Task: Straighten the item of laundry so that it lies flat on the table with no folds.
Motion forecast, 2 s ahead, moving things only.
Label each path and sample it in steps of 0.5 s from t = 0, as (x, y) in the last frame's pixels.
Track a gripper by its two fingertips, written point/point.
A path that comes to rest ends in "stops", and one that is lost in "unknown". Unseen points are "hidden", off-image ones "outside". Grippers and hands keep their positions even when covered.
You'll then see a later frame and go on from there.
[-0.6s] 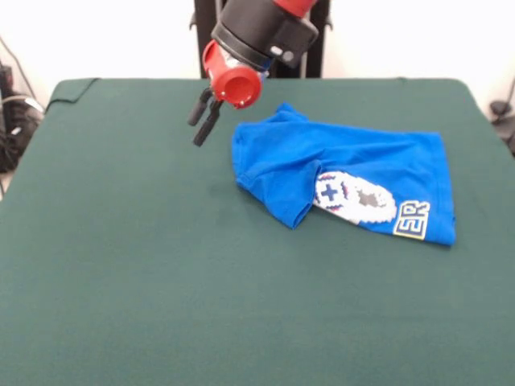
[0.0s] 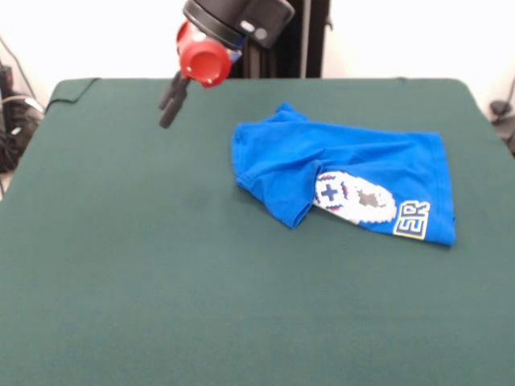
gripper: (161, 122)/(161, 109) (158, 113)/(158, 100) (175, 120)/(173, 107) (193, 132)/(190, 118) (212, 139)/(208, 124)

